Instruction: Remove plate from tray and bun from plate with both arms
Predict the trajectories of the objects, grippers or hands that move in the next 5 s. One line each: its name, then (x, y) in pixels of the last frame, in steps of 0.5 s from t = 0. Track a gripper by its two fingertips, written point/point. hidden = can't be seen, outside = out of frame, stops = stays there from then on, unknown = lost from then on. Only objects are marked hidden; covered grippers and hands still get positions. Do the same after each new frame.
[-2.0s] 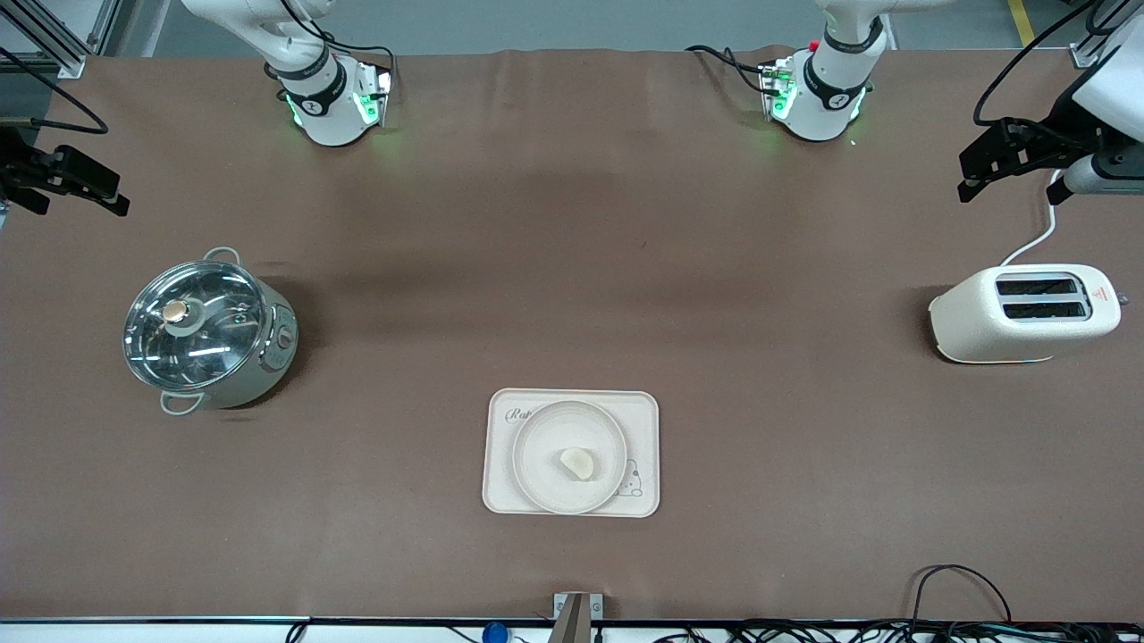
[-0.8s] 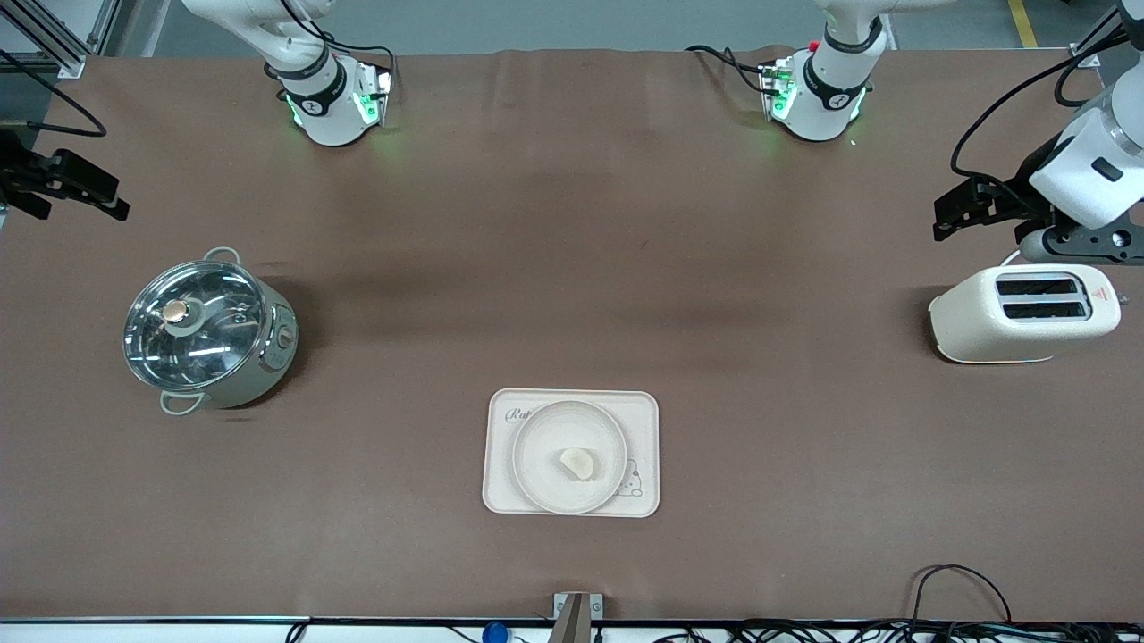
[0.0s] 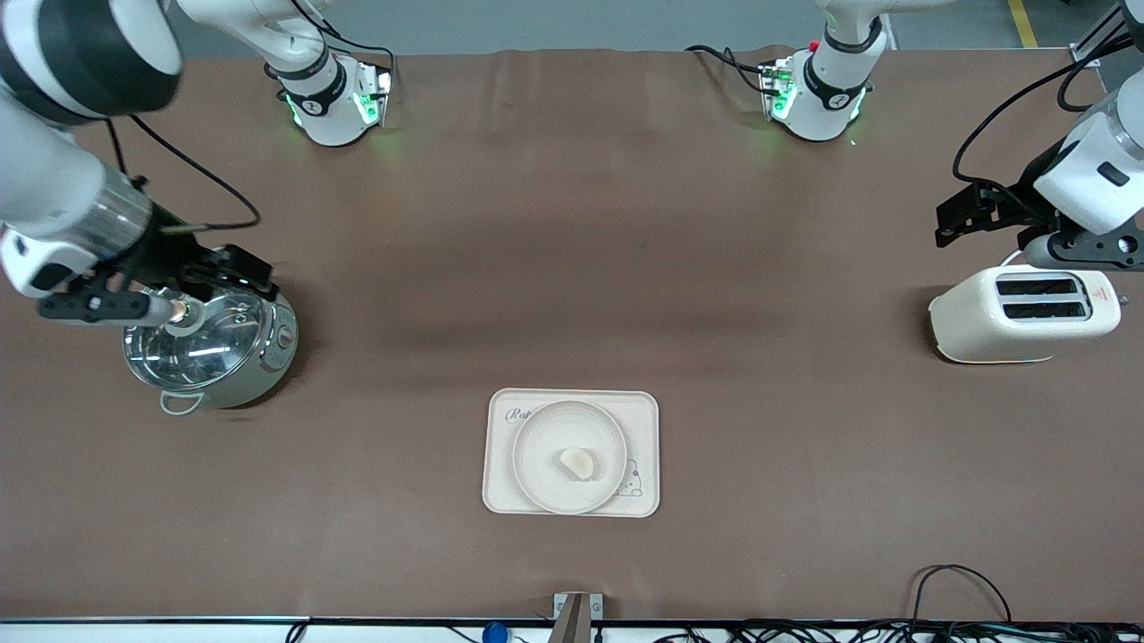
round cream plate: (570, 457) (570, 457) (570, 457) (570, 457) (570, 457) (571, 458) (577, 467) (593, 452) (584, 383) (574, 308) (578, 310)
small pale bun: (577, 463) (577, 463) (577, 463) (577, 463) (577, 463) (577, 464) (581, 478) (601, 460) (592, 391) (583, 316) (587, 317)
robot's left gripper: (940, 242)/(1016, 245) (946, 242)/(1022, 245) (942, 250)/(1016, 252) (924, 275)/(993, 277) (923, 276)/(992, 278) (919, 276)/(988, 279) (908, 274)/(978, 278) (906, 270)/(976, 275) (865, 277)/(932, 285) (847, 289)/(913, 296) (807, 292)/(873, 296)
robot's right gripper: (210, 295)/(271, 294) (342, 353)/(397, 362) (441, 411)/(486, 428) (488, 436)/(529, 453) (500, 446)/(524, 455) (515, 451)/(521, 453) (526, 453)/(528, 454) (539, 447)/(541, 447) (527, 369)/(529, 370) (524, 302)/(525, 302) (529, 307)/(531, 307)

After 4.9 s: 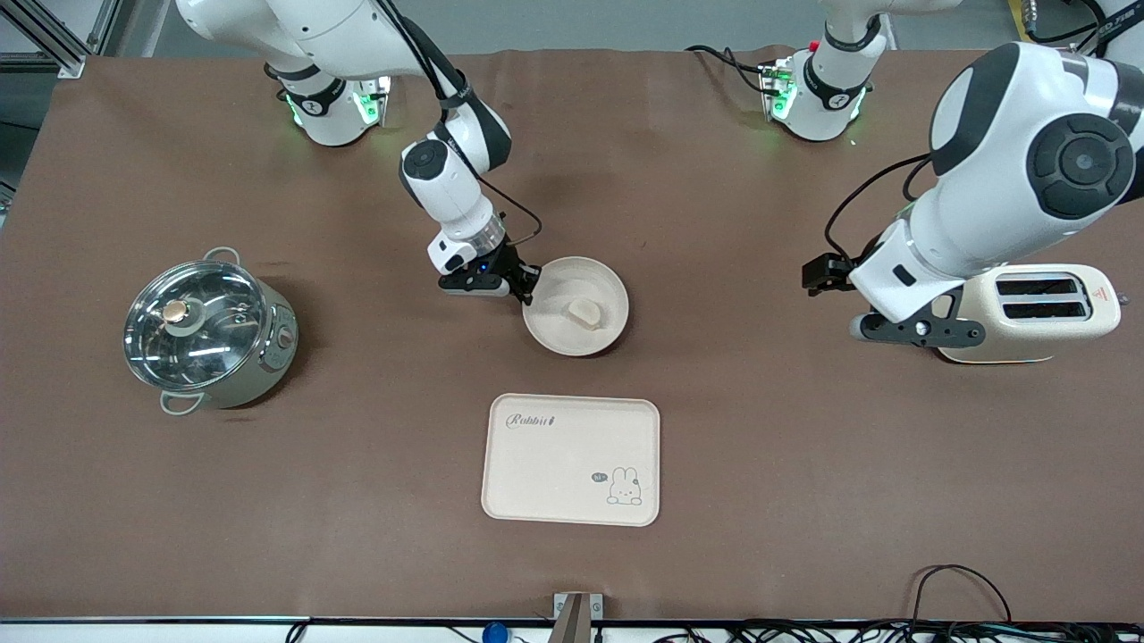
round cream plate: (576, 305) (587, 325) stops
small pale bun: (584, 313) (596, 332) (597, 338) (597, 338) (597, 338) hidden hidden hidden hidden hidden (758, 393)
robot's left gripper: (812, 290)/(878, 295) (768, 315)/(832, 314) (708, 338)/(767, 336) (656, 329)/(713, 322) (595, 312)/(647, 303) (580, 335)/(620, 312) (584, 338)/(618, 315) (580, 351)/(611, 330) (590, 345)/(600, 338) (637, 365)/(641, 362) (774, 406)/(780, 402)
robot's right gripper: (526, 302)/(528, 302) (540, 323)/(542, 323) (521, 327)/(548, 329) (454, 294)/(499, 299) (304, 255)/(358, 256) (143, 225)/(214, 228) (8, 196)/(93, 199) outside/(70, 193) outside/(61, 214) (14, 195)/(95, 199) (26, 197)/(102, 199)

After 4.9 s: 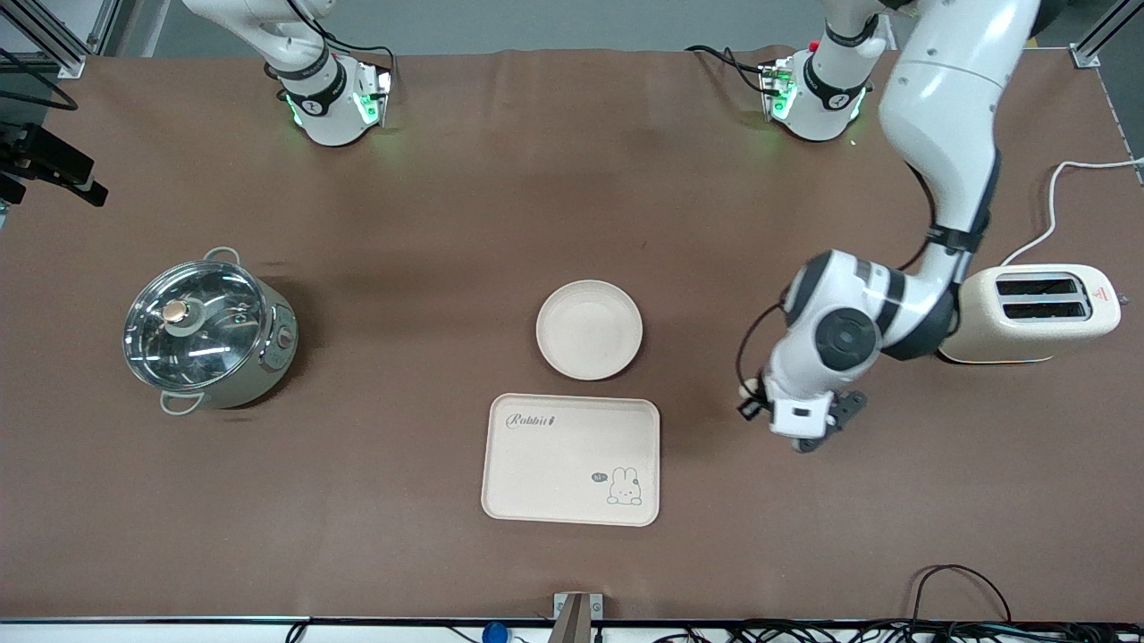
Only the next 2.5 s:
small pale bun: (751, 391) (787, 400) (806, 406) stops
robot's left gripper: (754, 402)/(759, 398) (807, 413)/(823, 401) (796, 427)/(833, 399) (818, 412)/(866, 384) (888, 316)/(960, 308) (954, 226)/(1033, 225)
robot's right gripper: (25, 197)/(102, 199) (21, 196)/(96, 199) (8, 193)/(83, 198) outside/(73, 197) stops

